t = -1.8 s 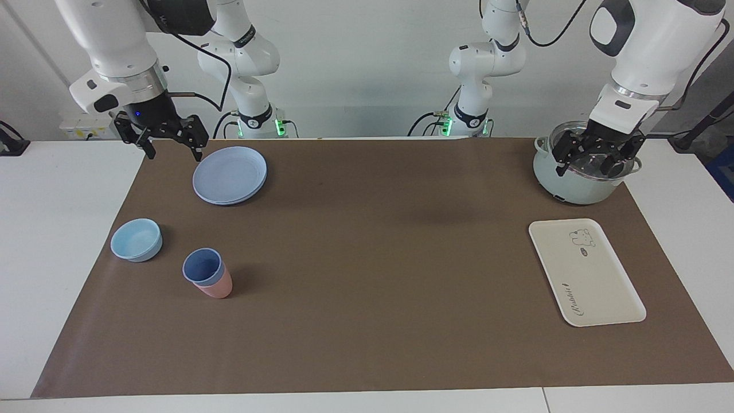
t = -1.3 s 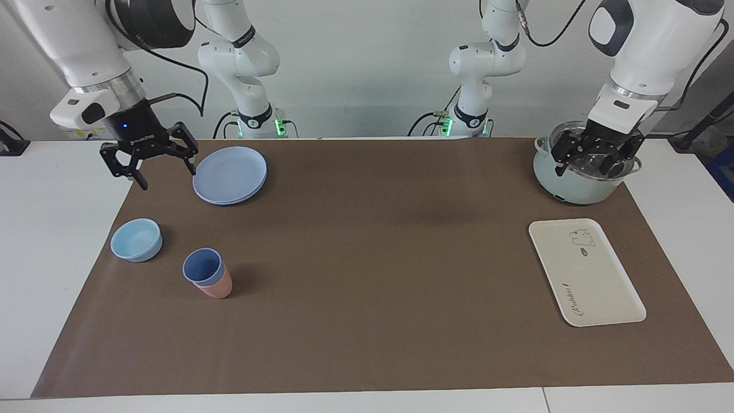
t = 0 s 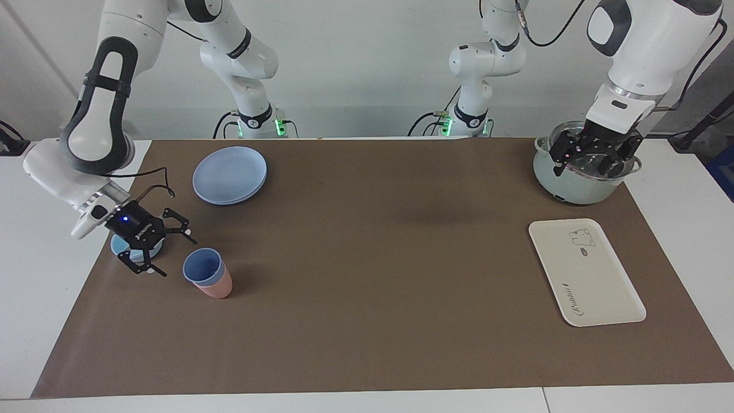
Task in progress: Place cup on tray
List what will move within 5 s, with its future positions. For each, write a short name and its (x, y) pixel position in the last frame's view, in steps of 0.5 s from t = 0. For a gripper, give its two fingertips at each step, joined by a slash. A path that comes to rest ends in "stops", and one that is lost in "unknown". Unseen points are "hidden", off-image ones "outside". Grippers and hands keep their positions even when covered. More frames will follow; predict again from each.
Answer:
blue cup: (206, 272) (206, 272) (206, 272) (209, 272) (212, 271) (218, 260) (234, 233) (296, 215) (333, 204) (342, 200) (353, 200)
pink cup: (212, 279) (212, 279) (212, 279) (214, 279) (215, 278) (218, 266) (230, 236) (285, 218) (318, 207) (326, 204) (326, 203)
robot's left gripper: (559, 172)/(601, 171) (560, 172)/(601, 171) (560, 172)/(601, 171) (559, 172)/(601, 171) (556, 172)/(596, 172) (544, 174)/(582, 176) (501, 182)/(534, 189) (415, 201)/(438, 208) (359, 195)/(383, 202) (348, 196)/(361, 200) (361, 198)/(364, 199)
robot's right gripper: (168, 275)/(196, 246) (187, 284)/(211, 255) (197, 292)/(223, 264) (204, 295)/(230, 268) (213, 296)/(235, 272) (210, 290)/(233, 266) (225, 258)/(249, 233) (284, 240)/(304, 215) (321, 226)/(336, 202) (326, 223)/(342, 200) (327, 222)/(342, 199)

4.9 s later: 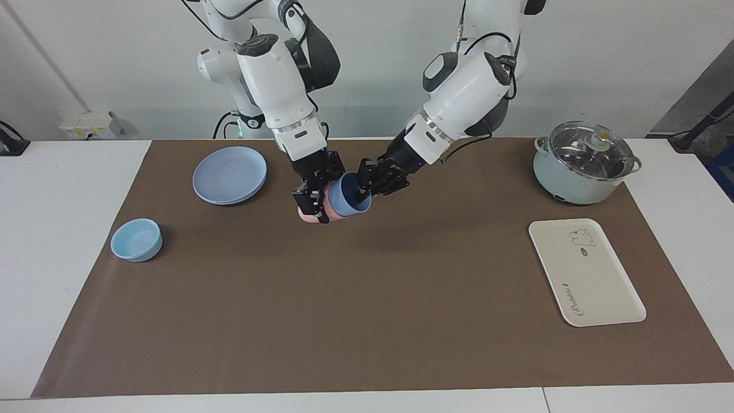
blue cup: (342, 198) (410, 207) (530, 242) (601, 248) (595, 254) (589, 259) (584, 264) stops
pink cup: (326, 203) (327, 203) (300, 212) (227, 234) (225, 250) (222, 266) (221, 279) stops
robot's left gripper: (358, 199)/(361, 200) (431, 208)/(433, 209) (554, 239)/(556, 239) (619, 245)/(621, 245) (601, 259)/(604, 259) (598, 253)/(621, 250) (563, 218)/(602, 216) (552, 174)/(594, 171) (549, 173)/(589, 171) (543, 168)/(580, 167) (542, 164)/(579, 163)
robot's right gripper: (326, 222)/(341, 200) (326, 223)/(341, 200) (293, 233)/(315, 210) (223, 258)/(250, 231) (218, 286)/(243, 260) (217, 297)/(238, 272) (220, 296)/(241, 272) (218, 296)/(243, 268) (214, 291)/(240, 262) (190, 266)/(219, 235) (180, 232)/(212, 203)

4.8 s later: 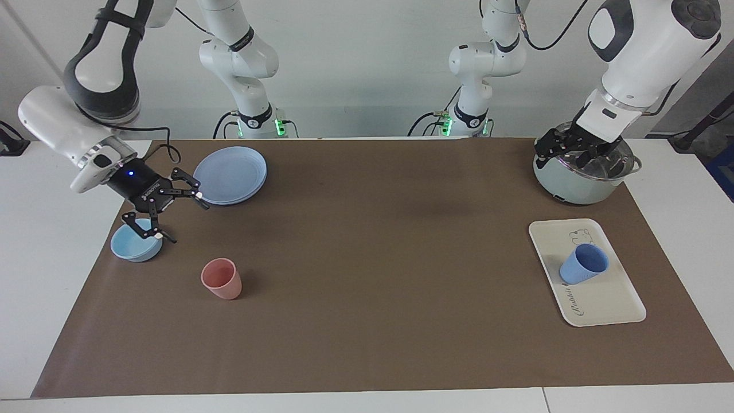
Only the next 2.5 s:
robot's left gripper: (541, 164)/(579, 164) (548, 164)/(585, 162) (548, 163)/(584, 162) (548, 163)/(585, 162) (551, 163)/(588, 161) (554, 161)/(593, 159)
robot's right gripper: (178, 243)/(208, 211) (187, 221)/(224, 198) (196, 190)/(238, 182) (183, 146)/(224, 147) (181, 148)/(222, 150) (164, 144)/(205, 147)

